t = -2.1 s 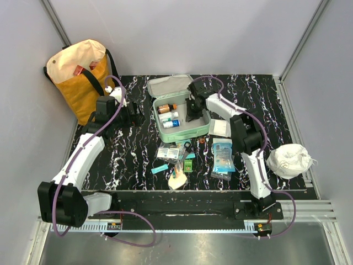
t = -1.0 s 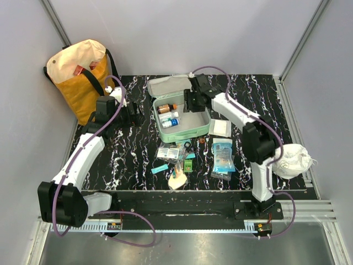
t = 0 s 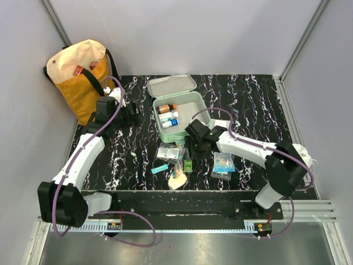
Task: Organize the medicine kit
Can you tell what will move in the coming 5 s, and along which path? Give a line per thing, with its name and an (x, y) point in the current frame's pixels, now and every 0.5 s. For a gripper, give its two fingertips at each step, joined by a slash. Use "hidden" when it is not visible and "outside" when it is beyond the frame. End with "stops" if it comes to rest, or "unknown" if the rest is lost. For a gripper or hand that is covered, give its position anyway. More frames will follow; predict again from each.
small green box: (188, 165) (188, 165) (189, 165) (191, 165) (193, 165) (195, 162) (184, 133) (175, 124) (171, 130) stops
robot's right gripper: (188, 160)/(198, 159) (185, 166)/(196, 164) (186, 167)/(196, 164) (189, 164)/(200, 161) (189, 165)/(197, 162) (191, 161)/(198, 160) (179, 117)/(185, 116) (172, 127)/(178, 126) (168, 128)/(174, 127) (165, 133)/(173, 131) (173, 120)/(183, 117)

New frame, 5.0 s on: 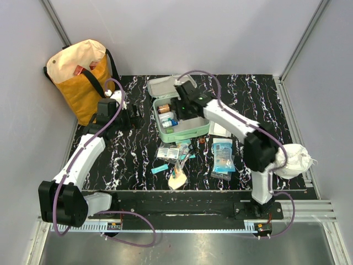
small round red tin: (201, 141) (201, 141) (201, 141) hidden hidden hidden hidden (176, 128) stops
robot's right gripper: (175, 120)/(186, 118) (197, 139)/(206, 138) (199, 137)/(206, 137) (199, 140)/(205, 140) (201, 140)/(204, 139) (203, 134)/(207, 134) (183, 113)/(187, 113) (176, 128)/(179, 127) (174, 128)/(178, 127) (169, 125)/(177, 122) (165, 150)/(170, 142)

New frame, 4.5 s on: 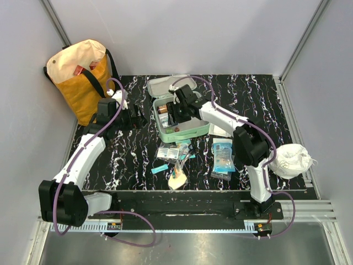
narrow teal sachet: (159, 169) (159, 169) (159, 169) (159, 169) (159, 169) (159, 169) (158, 170) (158, 170) (157, 165) (155, 138) (169, 113)
robot's left gripper: (131, 123)/(147, 121) (121, 122)/(139, 118) (105, 128)/(123, 121) (102, 129)/(120, 121) (101, 129)/(119, 121) (102, 129)/(120, 121) (102, 129)/(120, 121) (103, 129)/(121, 121) (104, 129)/(122, 122) stops
robot's right gripper: (169, 124)/(177, 122) (165, 155)/(169, 146) (170, 173)/(169, 161) (168, 174)/(166, 163) (170, 175)/(167, 165) (166, 174)/(162, 164) (162, 174)/(159, 165) (160, 171)/(158, 167) (159, 167)/(159, 167) (154, 143)/(154, 143) (170, 115)/(170, 115)

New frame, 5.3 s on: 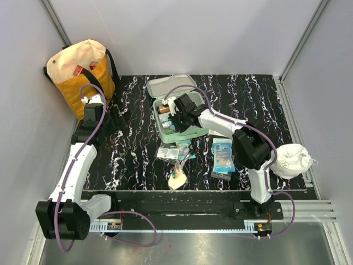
robot's left gripper: (106, 129)/(124, 122) (107, 129)/(125, 122) (109, 129)/(127, 123) (112, 130)/(129, 124) stops
robot's right gripper: (177, 130)/(177, 130) (179, 130)/(180, 128) (180, 122)/(185, 118) (218, 116)/(228, 118) (197, 141)/(203, 146) (193, 147)/(198, 152) (194, 148)/(199, 152) (195, 149)/(198, 152) (195, 150)/(196, 150) (195, 145)/(195, 145) (197, 145)/(197, 145)

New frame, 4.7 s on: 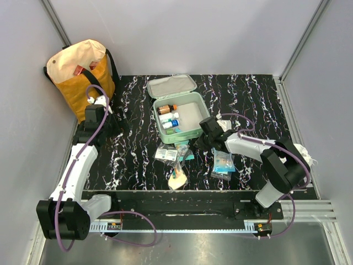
black-handled scissors: (190, 151) (192, 146) (197, 143) (204, 145) (210, 148) stops
robot's right gripper: (195, 145)/(195, 145) (197, 142)/(197, 142) (202, 120)/(202, 120) (205, 102)/(205, 102) (217, 136)/(222, 140) (216, 140)/(219, 142) (215, 142)/(218, 144) (216, 143)/(218, 145) (214, 144)/(217, 146) (214, 146)/(215, 147) (212, 143)/(213, 144)

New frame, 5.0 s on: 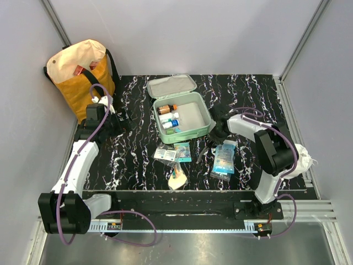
black-handled scissors: (207, 148) (207, 139) (196, 112) (193, 110) (194, 114) stops
robot's right gripper: (211, 143)/(212, 144) (212, 132)/(214, 133) (194, 94)/(195, 94) (192, 104)/(193, 103) (192, 109)/(193, 109) (189, 107)/(193, 107) (200, 98)/(213, 97) (226, 144)/(240, 151) (222, 150)/(233, 157) (224, 149)/(229, 152) (226, 146)/(226, 146)

